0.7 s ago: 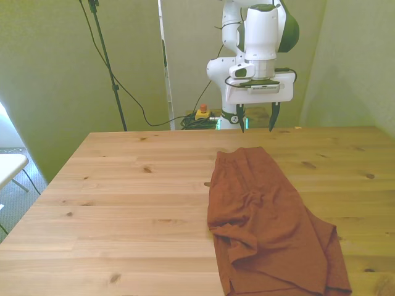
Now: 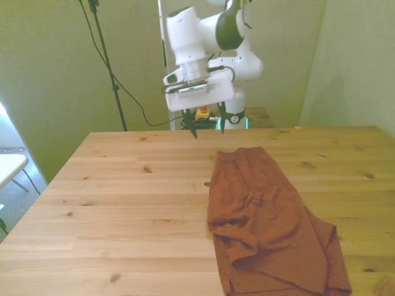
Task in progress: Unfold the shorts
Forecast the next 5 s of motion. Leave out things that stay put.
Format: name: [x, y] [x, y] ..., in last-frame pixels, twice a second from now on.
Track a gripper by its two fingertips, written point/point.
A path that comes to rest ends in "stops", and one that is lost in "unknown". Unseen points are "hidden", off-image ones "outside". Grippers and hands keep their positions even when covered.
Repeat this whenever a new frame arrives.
gripper: [198, 134]/[223, 130] [210, 155]/[229, 142] [211, 153]/[230, 139] [217, 154]/[229, 144] [218, 157]/[222, 153] [223, 152]/[223, 152] [255, 119]/[255, 119] [288, 126]/[288, 126] [304, 141]/[310, 133] [279, 155]/[300, 142] [204, 185]/[238, 184]

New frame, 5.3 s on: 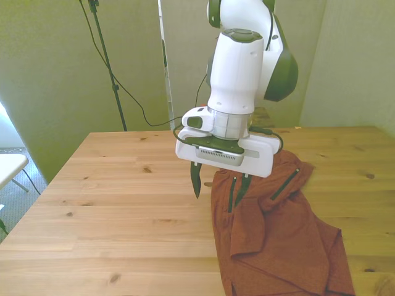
rust-orange shorts: [276, 229] [276, 229] [276, 229] [276, 229] [276, 229] [276, 229] [278, 229] [281, 229] [286, 230] [291, 231] [291, 231]
gripper: [200, 194]/[233, 202] [212, 215]/[247, 225] [225, 233]/[261, 241] [229, 237]/[262, 244] [235, 239]/[253, 242] [241, 241]/[243, 241] [267, 226]/[267, 226] [355, 188]/[355, 188] outside outside [314, 168]/[353, 162]

